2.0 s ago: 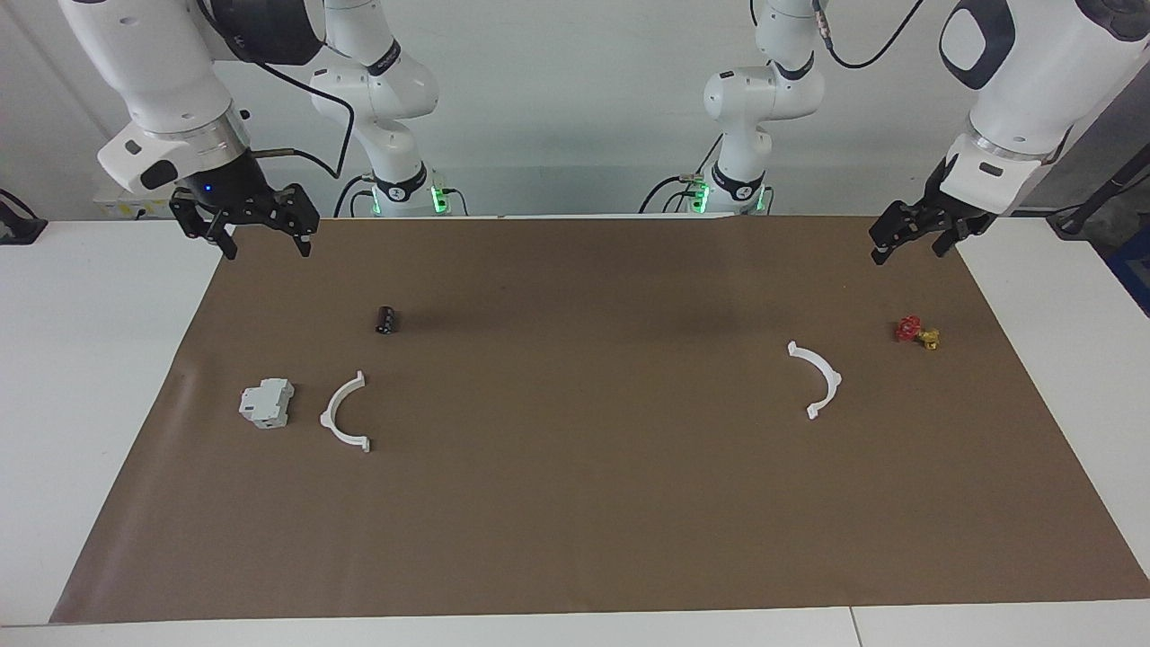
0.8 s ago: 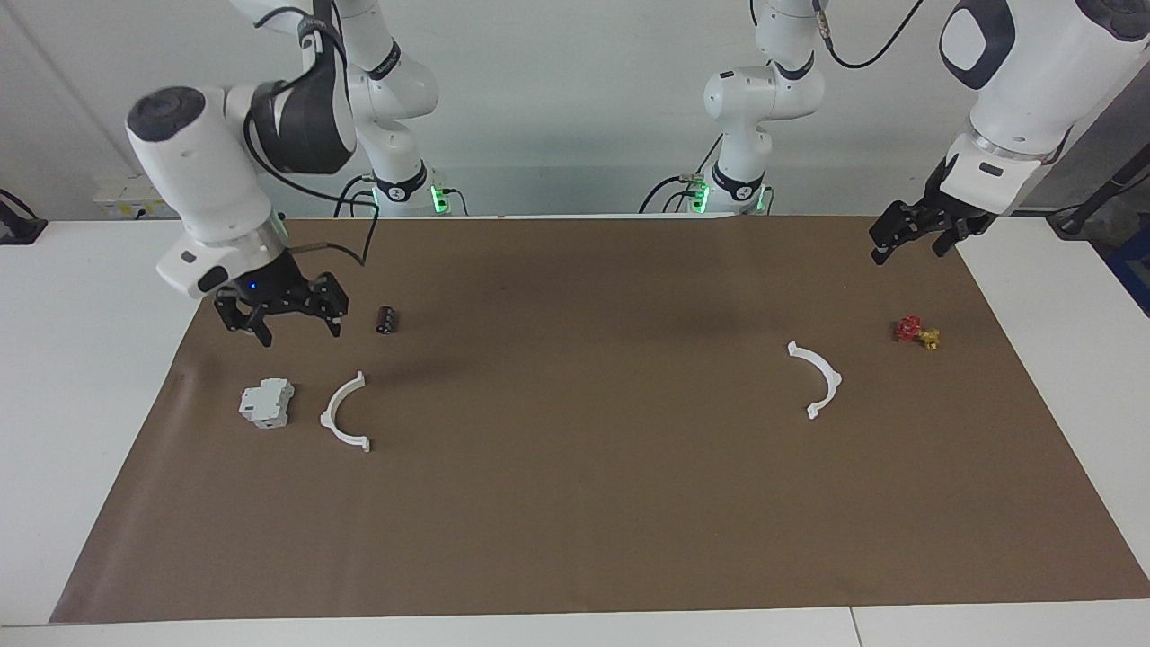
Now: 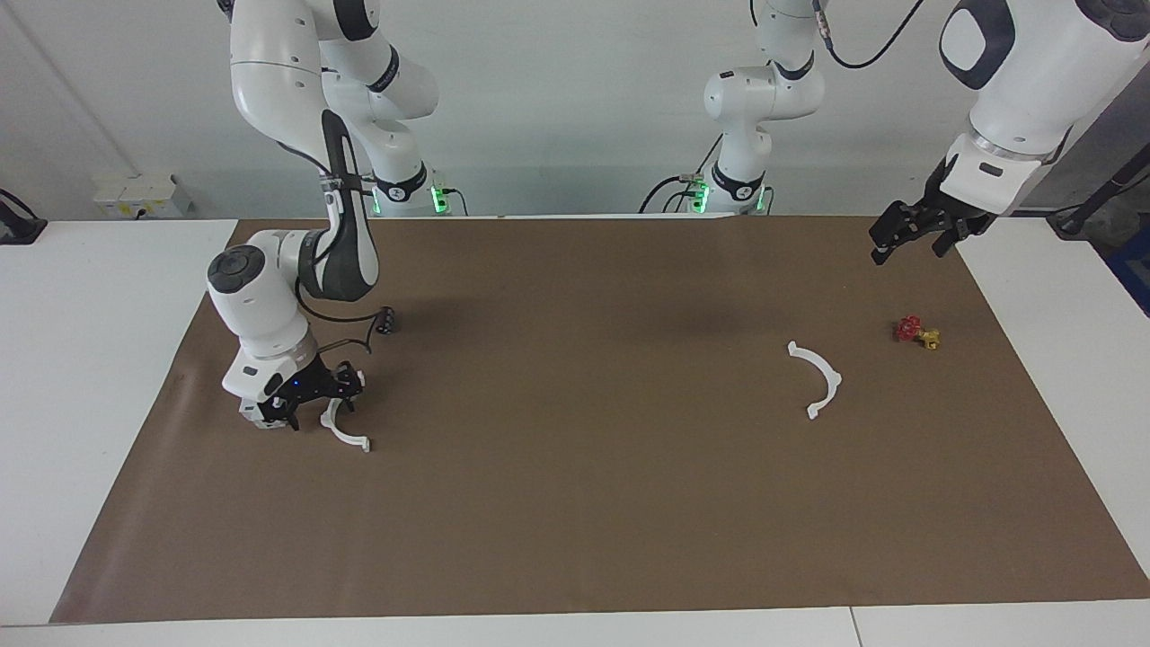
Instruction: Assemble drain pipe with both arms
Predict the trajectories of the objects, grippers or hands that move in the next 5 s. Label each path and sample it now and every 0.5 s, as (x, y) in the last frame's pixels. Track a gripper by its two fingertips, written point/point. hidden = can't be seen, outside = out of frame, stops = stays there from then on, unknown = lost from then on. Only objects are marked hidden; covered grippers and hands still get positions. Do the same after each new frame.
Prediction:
white half-ring pipe clamp: (343, 412) (342, 413) (375, 406) (476, 389) (550, 380) (577, 374) stops
robot's right gripper: (297, 426)/(348, 409) (321, 430)/(334, 426) (351, 421)/(363, 418) (460, 396)/(472, 393) (531, 393)/(542, 390) (559, 384)/(569, 382) (551, 383)/(585, 375) (430, 373)/(487, 370) (309, 315)/(365, 322) (228, 273)/(287, 279) (216, 235)/(282, 240)

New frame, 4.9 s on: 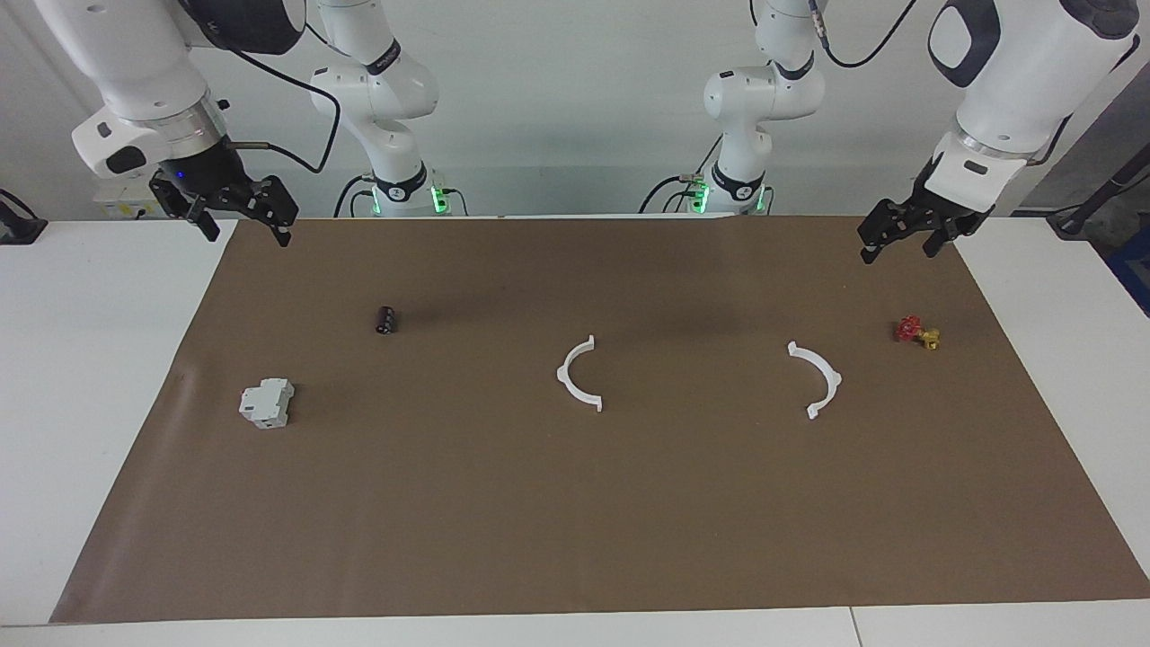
white half-ring pipe clamp: (818, 379) (818, 379) (818, 379) (818, 379) (818, 379) (818, 379) (817, 379) (808, 379) (723, 378) (645, 364) (629, 386)
robot's left gripper: (874, 257)/(931, 249) (869, 302)/(923, 295) (850, 384)/(895, 373) (824, 390)/(861, 373) (816, 381)/(852, 364) (809, 375)/(845, 358) (805, 374)/(823, 366) (814, 371)/(817, 370) (726, 366)/(728, 364) (637, 352)/(640, 350) (631, 372)/(633, 370)
robot's right gripper: (215, 234)/(281, 240) (224, 237)/(292, 240) (240, 238)/(309, 238) stops

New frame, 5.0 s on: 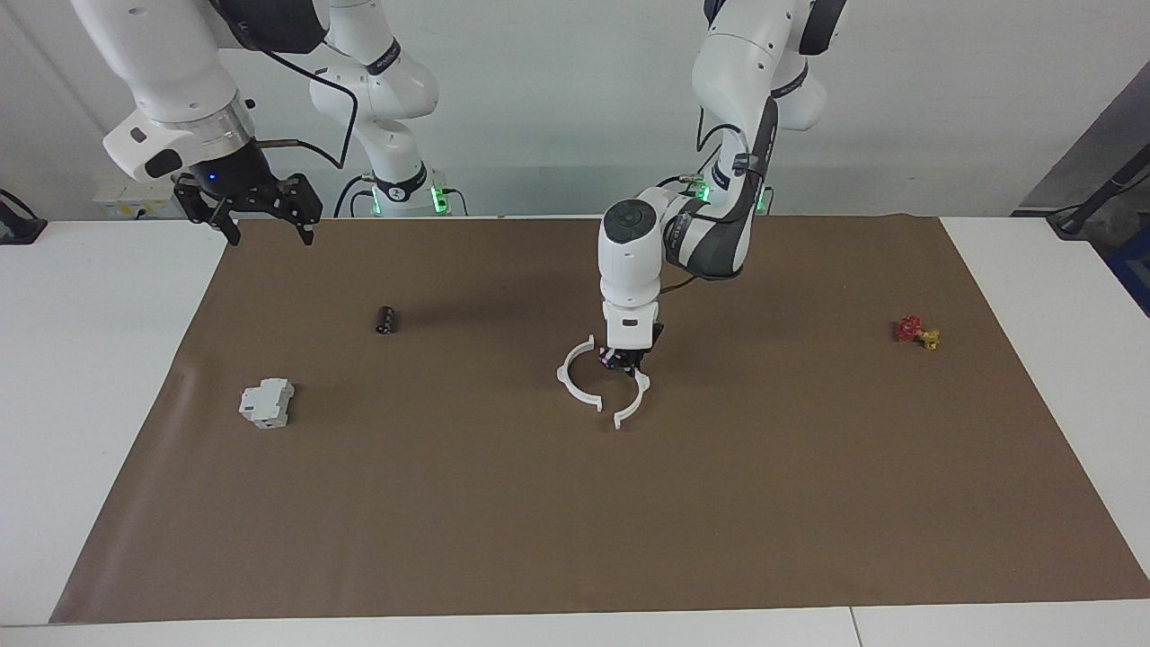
robot's left gripper: (631, 372)/(633, 370) (632, 365)/(634, 363) (625, 354)/(627, 352) (616, 356)/(619, 354) (614, 359)/(617, 357) (614, 359)/(617, 358) (604, 366)/(629, 348) (664, 351)/(704, 327) (782, 317)/(832, 302) (894, 270)/(949, 264) (896, 248)/(955, 246)

